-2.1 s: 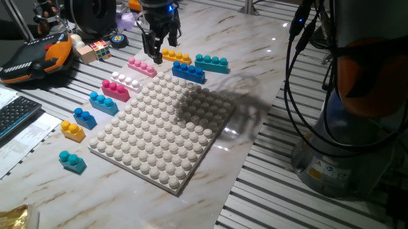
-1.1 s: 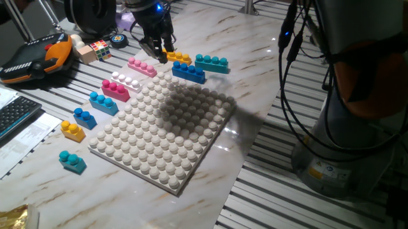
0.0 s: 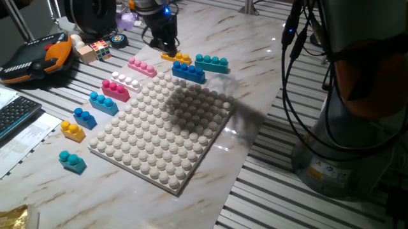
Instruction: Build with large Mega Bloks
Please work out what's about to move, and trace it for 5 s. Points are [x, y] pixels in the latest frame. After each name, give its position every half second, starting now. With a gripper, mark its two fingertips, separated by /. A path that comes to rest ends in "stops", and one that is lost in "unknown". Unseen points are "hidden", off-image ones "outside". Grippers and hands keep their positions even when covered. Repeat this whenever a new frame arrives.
gripper: [172, 54]/[172, 54] [186, 58]/[186, 58] [197, 55]/[197, 55] [205, 47]/[205, 47] [205, 48]/[205, 48] [205, 52]/[207, 49] [206, 51]/[206, 51] [209, 52]/[210, 49] [212, 59]/[215, 50] [211, 62]/[214, 53] [212, 62]/[214, 56]

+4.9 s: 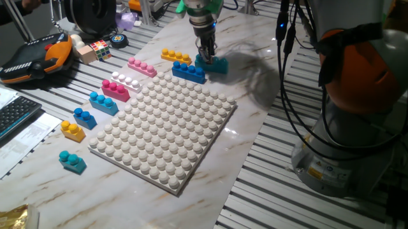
teal four-stud block: [212, 64] [212, 64] [211, 62] [205, 62] [196, 64] [189, 65] [189, 67] [188, 67] [183, 69] [181, 72] [179, 75]
gripper: [211, 62]/[214, 55] [212, 62]/[214, 58] [211, 59]/[213, 56] [205, 53]/[208, 49] [195, 51]/[198, 48] [186, 62]/[191, 58] [186, 62]/[190, 58] [187, 63]/[190, 58] [180, 64]/[184, 60] [177, 73]/[180, 69] [176, 74]/[180, 70]

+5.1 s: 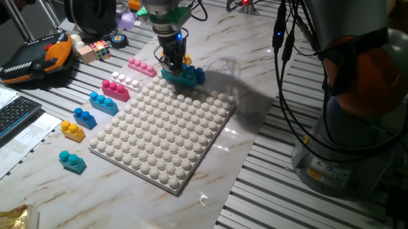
gripper: [177, 74]/[180, 70] [177, 78]/[180, 73] [176, 78]/[179, 74] [172, 77]/[180, 69] [176, 63]/[185, 53] [183, 67]/[191, 56] [184, 72]/[192, 62] [184, 75]/[191, 65] [185, 75]/[192, 66] [185, 70]/[189, 66] [185, 72]/[189, 67]

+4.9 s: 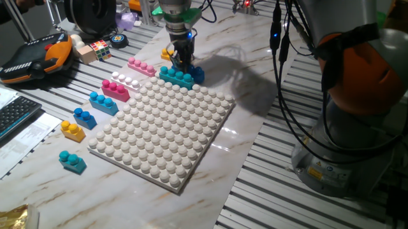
dark blue four-stud block: [188, 72] [189, 71] [185, 67] [181, 63] [180, 60] [177, 59] [170, 62] [163, 80] [166, 83] [168, 89] [168, 90]
gripper: [185, 72]/[189, 67] [186, 71]/[189, 67] [181, 62]/[185, 58] [175, 57]/[180, 53] [176, 57]/[180, 52] [176, 57]/[180, 52] [164, 61]/[169, 56] [157, 75]/[163, 70] [161, 81]/[166, 76] [163, 87]/[167, 81] [163, 90]/[167, 85]

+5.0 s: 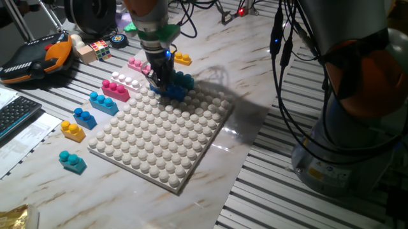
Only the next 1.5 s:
gripper: [163, 90]/[167, 85] [161, 90]/[167, 84] [154, 83]/[163, 75] [159, 68]/[160, 67]

